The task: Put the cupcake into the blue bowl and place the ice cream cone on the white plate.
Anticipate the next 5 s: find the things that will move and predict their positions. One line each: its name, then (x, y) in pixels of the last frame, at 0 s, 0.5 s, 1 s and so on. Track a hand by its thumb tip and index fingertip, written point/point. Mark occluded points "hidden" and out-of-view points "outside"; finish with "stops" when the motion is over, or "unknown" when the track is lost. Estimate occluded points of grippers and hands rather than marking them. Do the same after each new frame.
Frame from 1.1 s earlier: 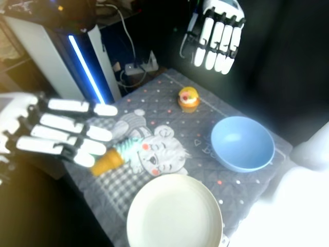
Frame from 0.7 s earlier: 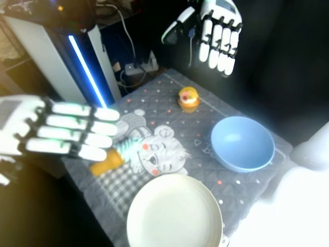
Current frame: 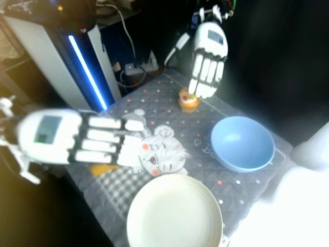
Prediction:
yellow-topped cupcake: (189, 99) (189, 99) (189, 99) (187, 97) (183, 92) (184, 92) (186, 92) (207, 88) (227, 84) (246, 93) (253, 117)
mint ice cream cone: (117, 156) (117, 156) (117, 156) (116, 156) (116, 156) (116, 156) (116, 157) (132, 158) (147, 158) (166, 173) (175, 197)
left robot hand: (97, 115)/(143, 126) (107, 121)/(151, 138) (105, 128)/(149, 148) (104, 135)/(141, 155) (107, 147)/(131, 158) (107, 147)/(131, 158) (107, 148)/(132, 158) (121, 148)/(146, 159) (135, 149)/(161, 159) (153, 163)/(183, 177) (163, 188)/(197, 209)
right robot hand: (166, 65)/(191, 93) (164, 71)/(187, 102) (165, 76)/(187, 107) (168, 80)/(185, 106) (175, 83)/(180, 100) (175, 84)/(181, 100) (177, 85)/(185, 100) (194, 82)/(208, 94) (212, 80)/(231, 89) (229, 90)/(254, 101) (236, 113)/(262, 129)

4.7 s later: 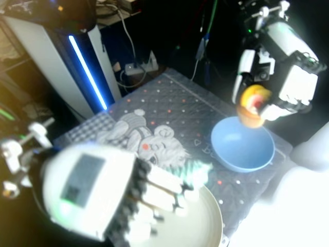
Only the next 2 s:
yellow-topped cupcake: (253, 105) (253, 125) (251, 129) (241, 140) (231, 152)
mint ice cream cone: (175, 187) (176, 204) (177, 204) (174, 211) (171, 218)
left robot hand: (162, 178)/(195, 196) (164, 196)/(198, 218) (166, 196)/(199, 217) (167, 182)/(201, 213) (169, 168)/(203, 210)
right robot hand: (235, 102)/(263, 116) (236, 120)/(262, 137) (234, 123)/(259, 142) (231, 123)/(267, 149) (228, 123)/(275, 156)

